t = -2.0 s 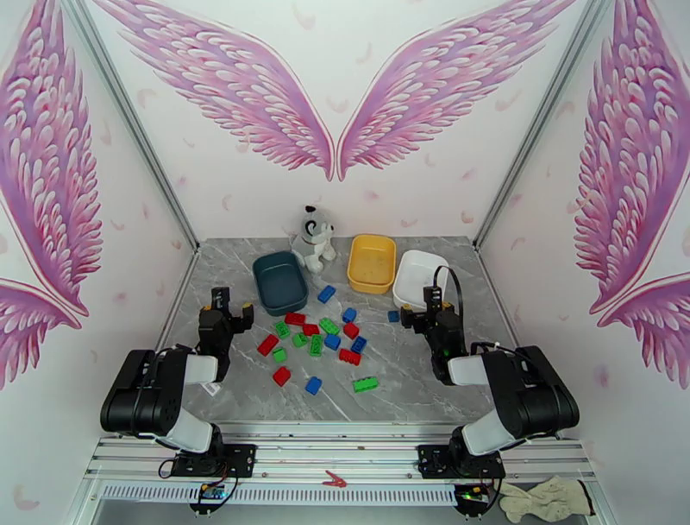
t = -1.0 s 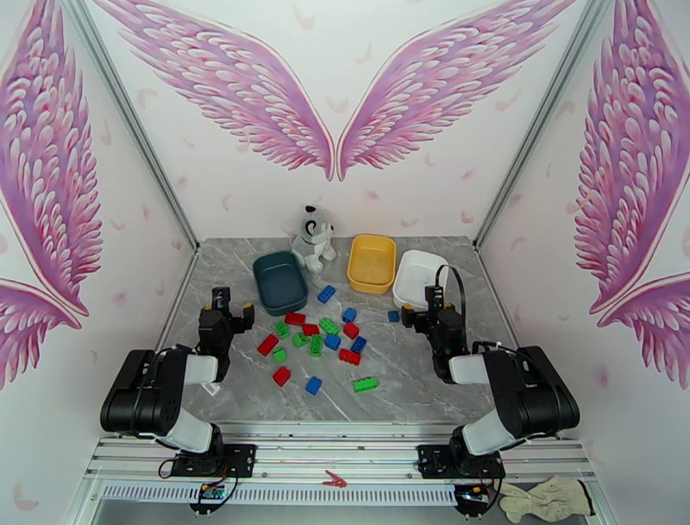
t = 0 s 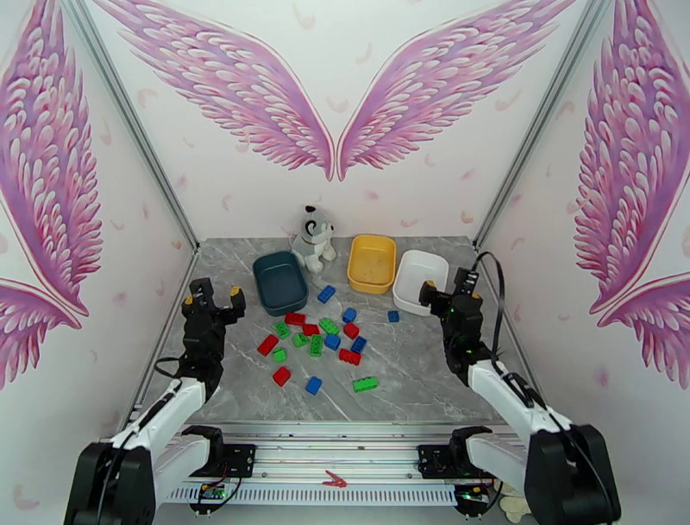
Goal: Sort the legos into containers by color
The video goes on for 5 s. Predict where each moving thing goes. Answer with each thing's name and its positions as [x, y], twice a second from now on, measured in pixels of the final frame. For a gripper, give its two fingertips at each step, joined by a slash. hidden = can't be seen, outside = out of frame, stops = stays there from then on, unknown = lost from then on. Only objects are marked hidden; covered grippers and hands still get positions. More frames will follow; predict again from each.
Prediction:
left gripper: [189, 299]/[235, 289] [200, 302]/[231, 287] [238, 314]/[266, 302] [245, 317]/[273, 306] [245, 317]/[273, 306] [249, 320]/[277, 308] [251, 321]/[279, 309] [252, 321]/[280, 309] [255, 322]/[284, 311] [263, 322]/[293, 312] [271, 322]/[302, 313]
right gripper: [429, 284]/[475, 296] [412, 290]/[450, 301] [361, 353]/[387, 342] [358, 393]/[372, 369] [354, 400]/[367, 374] [349, 400]/[362, 375] [346, 398]/[358, 374] [340, 395]/[350, 375] [337, 388]/[346, 373] [341, 374]/[350, 362] [345, 361]/[355, 351]

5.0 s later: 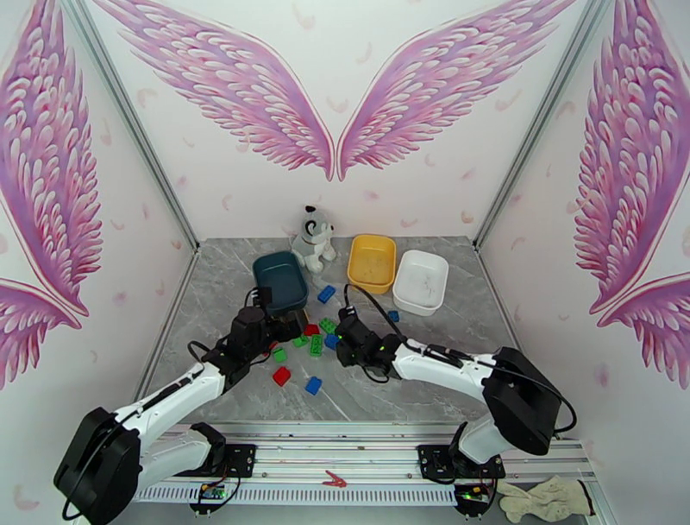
left gripper: [271, 322]/[302, 313] [314, 335]/[346, 336] [322, 334]/[351, 340] [287, 320]/[318, 315] [259, 314]/[288, 306] [254, 315]/[283, 305] [250, 315]/[279, 304] [257, 317]/[286, 307] [283, 321]/[312, 317] [303, 324]/[333, 324] [301, 325]/[332, 325]
right gripper: [345, 361]/[355, 351] [403, 299]/[416, 296] [411, 277]/[432, 280] [384, 272]/[412, 275] [349, 334]/[375, 327] [333, 342]/[355, 331] [317, 350]/[335, 334] [321, 346]/[335, 330] [354, 327]/[367, 317] [382, 308]/[395, 304] [387, 295]/[406, 294]

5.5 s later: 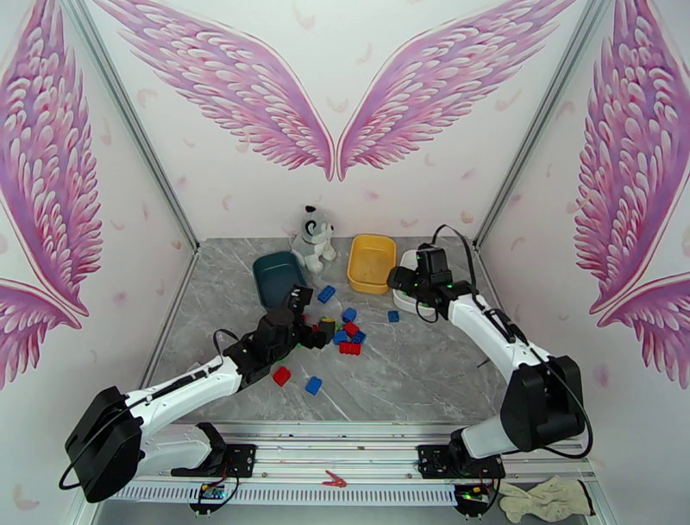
small green lego brick: hidden [279, 354] hidden hidden hidden hidden hidden hidden [418, 298] stops
left gripper: [300, 325]/[331, 326] [254, 315]/[283, 306] [218, 322]/[246, 308] [212, 324]/[240, 309] [215, 323]/[243, 309] [252, 319]/[282, 309] [315, 333]/[343, 336] [321, 333]/[349, 337] [294, 321]/[324, 320] [271, 315]/[300, 310] [248, 313]/[276, 303]
right gripper: [392, 281]/[418, 284] [322, 330]/[346, 322] [279, 361]/[300, 344] [274, 362]/[289, 347] [277, 360]/[288, 348] [320, 336]/[330, 327] [384, 304]/[395, 301] [390, 298]/[406, 296] [365, 304]/[388, 302] [334, 324]/[357, 317] [299, 351]/[321, 336]

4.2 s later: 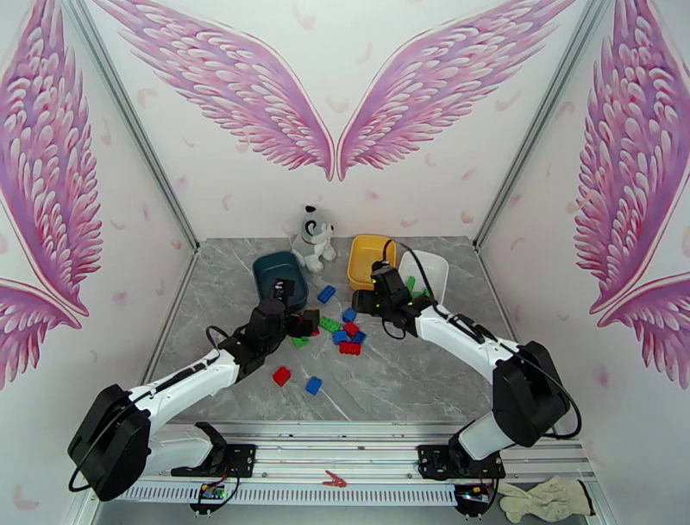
small green lego brick: [300, 339] hidden hidden hidden hidden hidden hidden hidden hidden [419, 293] [419, 293]
left gripper: [286, 317]/[316, 314] [263, 314]/[292, 307] [240, 312]/[268, 300] [234, 313]/[262, 300] [230, 313]/[258, 299] [271, 305]/[300, 295] [312, 297]/[342, 292] [365, 291]/[396, 293] [329, 312]/[360, 312] [282, 333]/[312, 328] [255, 349]/[285, 340]
right gripper: [357, 306]/[382, 304] [322, 333]/[345, 323] [288, 360]/[308, 342] [286, 352]/[303, 337] [286, 346]/[299, 333] [332, 320]/[344, 312] [377, 294]/[389, 291] [409, 284]/[429, 287] [397, 284]/[420, 287] [344, 310]/[367, 304] [321, 324]/[343, 313]

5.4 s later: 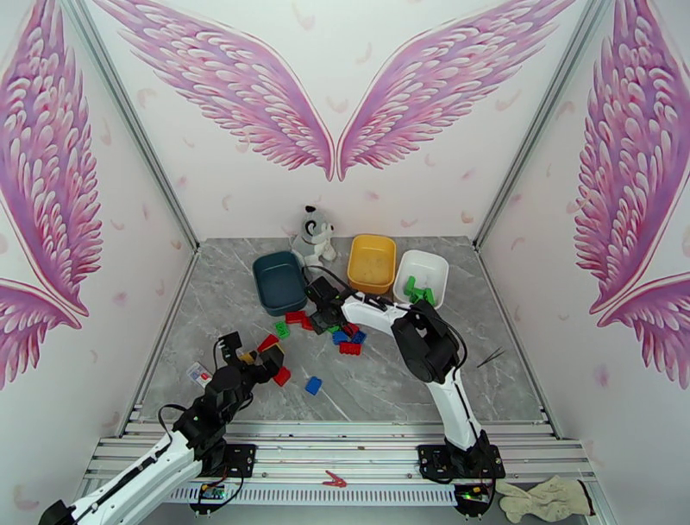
long green lego brick: [329, 324] [329, 325] [339, 316] [367, 295] [401, 281] [408, 275] stops
left gripper: [245, 359]/[276, 349] [254, 353]/[284, 345] [281, 335]/[310, 329] [316, 318]/[346, 315] [352, 313]/[382, 315] [318, 321]/[347, 319] [262, 331]/[291, 321] [230, 335]/[258, 322] [222, 338]/[250, 326] [230, 340]/[257, 327] [241, 340]/[268, 328]
right gripper: [318, 327]/[340, 318] [321, 326]/[335, 318] [332, 314]/[345, 309] [364, 292]/[379, 290] [406, 275]/[425, 279] [375, 288]/[398, 288] [324, 315]/[348, 307] [293, 341]/[312, 324] [281, 347]/[296, 326] [282, 348]/[296, 331] [288, 349]/[299, 336]

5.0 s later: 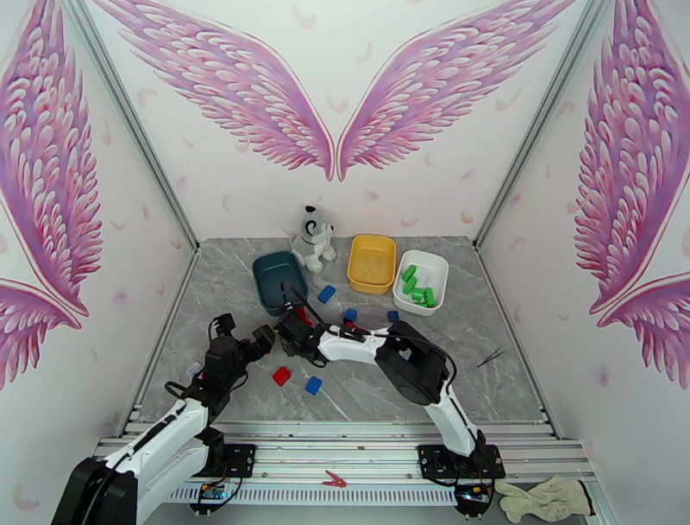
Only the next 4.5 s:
left gripper: [241, 340]/[268, 328] [296, 322]/[325, 317] [343, 312]/[374, 313] [343, 316]/[372, 318] [308, 330]/[338, 329] [276, 351]/[304, 349] [266, 366]/[294, 366] [271, 371]/[296, 373] [274, 374]/[298, 380] [274, 374]/[289, 380]
right gripper: [288, 349]/[299, 336] [344, 322]/[356, 314] [397, 292]/[412, 292] [403, 286]/[423, 290] [372, 308]/[396, 309] [334, 350]/[360, 343] [325, 378]/[350, 365] [333, 378]/[358, 366] stops

